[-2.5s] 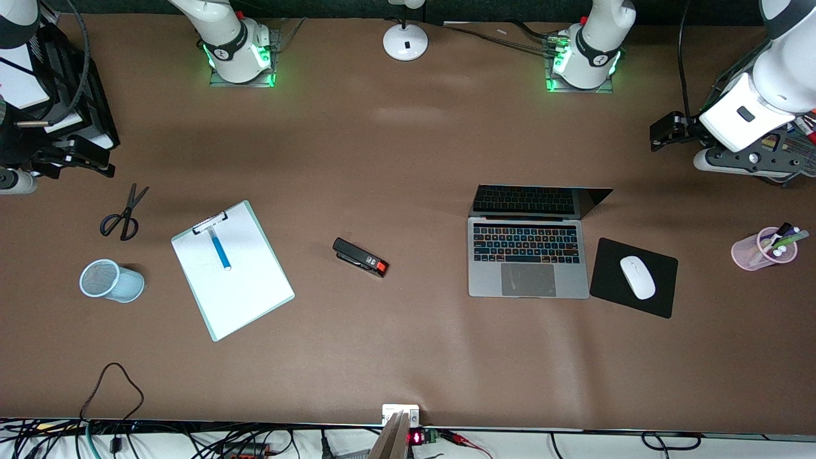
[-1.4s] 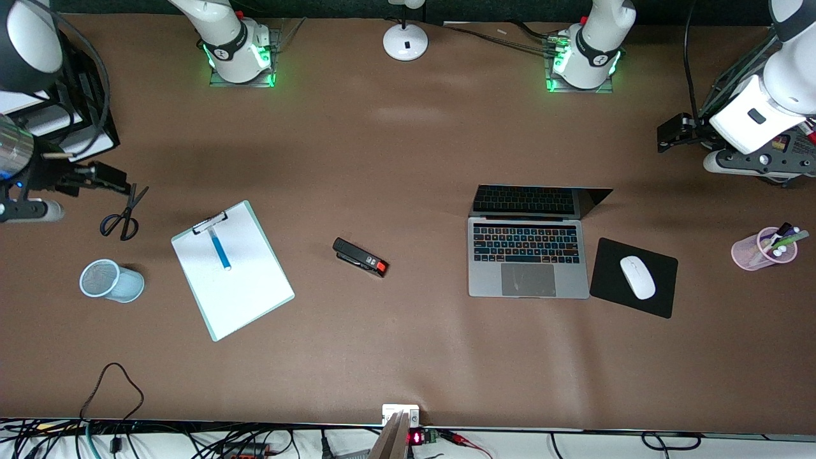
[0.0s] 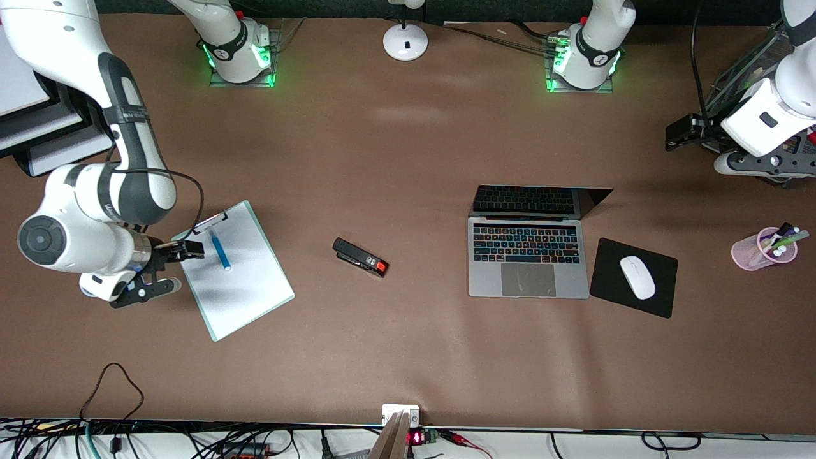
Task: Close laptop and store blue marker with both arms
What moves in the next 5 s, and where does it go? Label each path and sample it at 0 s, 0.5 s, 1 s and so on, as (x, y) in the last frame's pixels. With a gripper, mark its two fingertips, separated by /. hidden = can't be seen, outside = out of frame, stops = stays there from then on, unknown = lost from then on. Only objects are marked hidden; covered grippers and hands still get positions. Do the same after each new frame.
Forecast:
robot's right gripper: (163, 268)/(199, 257) (179, 283)/(212, 267) (196, 283)/(225, 267) (202, 280)/(228, 266) (210, 275)/(231, 264) (212, 274)/(230, 264) (212, 273)/(229, 264) (214, 272)/(227, 265) stops

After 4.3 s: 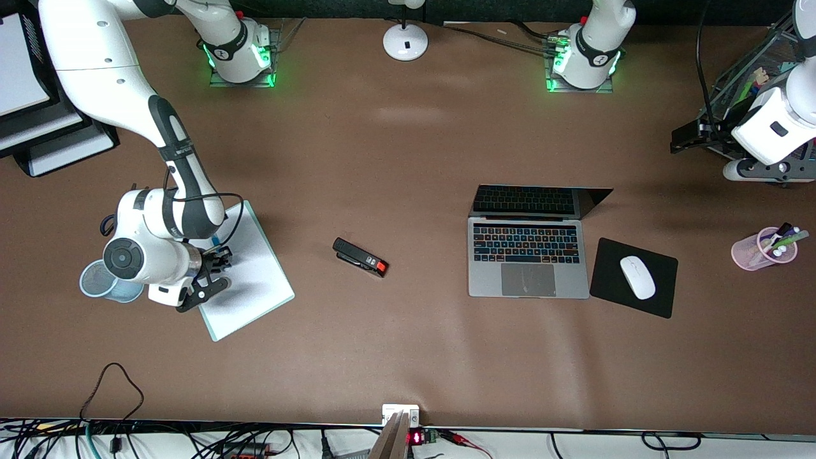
blue marker: (219, 247) (219, 247) (219, 247) (210, 254) (195, 262) (158, 268) (121, 275) (95, 278) (83, 276) (71, 274) (76, 274)
robot's left gripper: (672, 149)/(720, 150) (673, 150)/(712, 151) (681, 151)/(685, 152) (676, 151)/(676, 151) (642, 137)/(642, 137) (565, 152)/(565, 152) (540, 168)/(540, 168) (541, 188)/(542, 188) (535, 213)/(536, 214) (525, 240)/(525, 240) (517, 250)/(517, 250)
robot's right gripper: (217, 271)/(226, 265) (218, 270)/(228, 265) (220, 269)/(226, 266) (218, 272)/(224, 269) (199, 286)/(205, 282) (164, 284)/(171, 280) (116, 288)/(123, 283) (97, 293)/(103, 286) (74, 281)/(80, 273) (63, 266)/(68, 258) (79, 275)/(84, 268)

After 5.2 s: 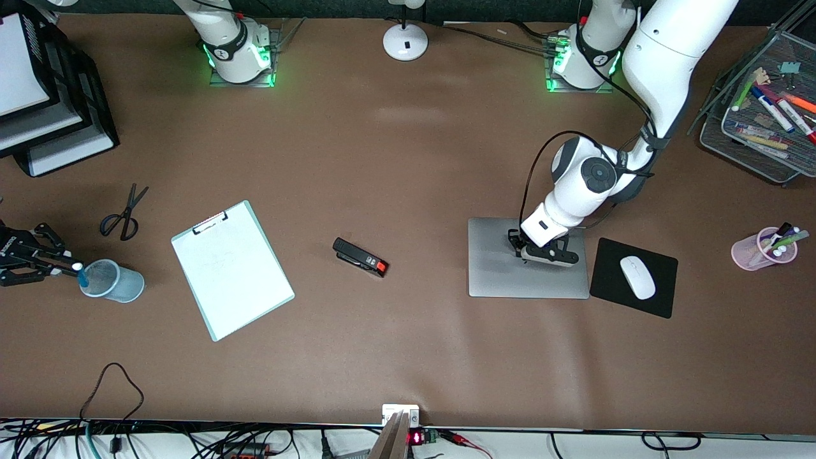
blue marker: (80, 274) (89, 272) (100, 273) (101, 275) (102, 278) (104, 278) (107, 278) stops
robot's left gripper: (516, 253)/(516, 254) (516, 260)/(516, 260) (532, 252)/(533, 252) (575, 208)/(595, 213) (603, 175)/(649, 187) (645, 149)/(697, 158) (654, 156)/(706, 163) (665, 153)/(717, 158) stops
robot's right gripper: (81, 275)/(85, 268) (89, 272)/(93, 265) (102, 272)/(106, 265) (106, 274)/(109, 267) (103, 277)/(107, 271) (106, 277)/(110, 270) (109, 277)/(113, 268) (83, 282)/(98, 247) (53, 266)/(69, 224) (63, 262)/(81, 220) (95, 261)/(115, 221)

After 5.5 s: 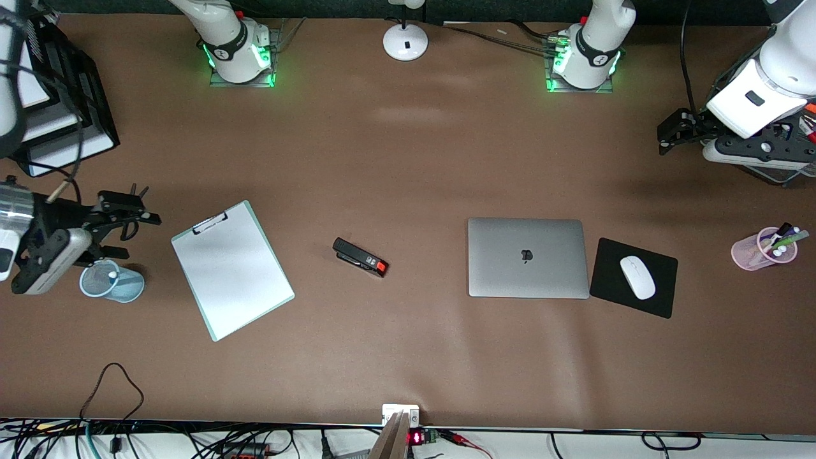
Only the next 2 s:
robot's right gripper: (126, 254)/(156, 223) (131, 218)/(174, 204) (56, 192)/(108, 189) (41, 182)/(94, 182) (44, 164)/(95, 163)

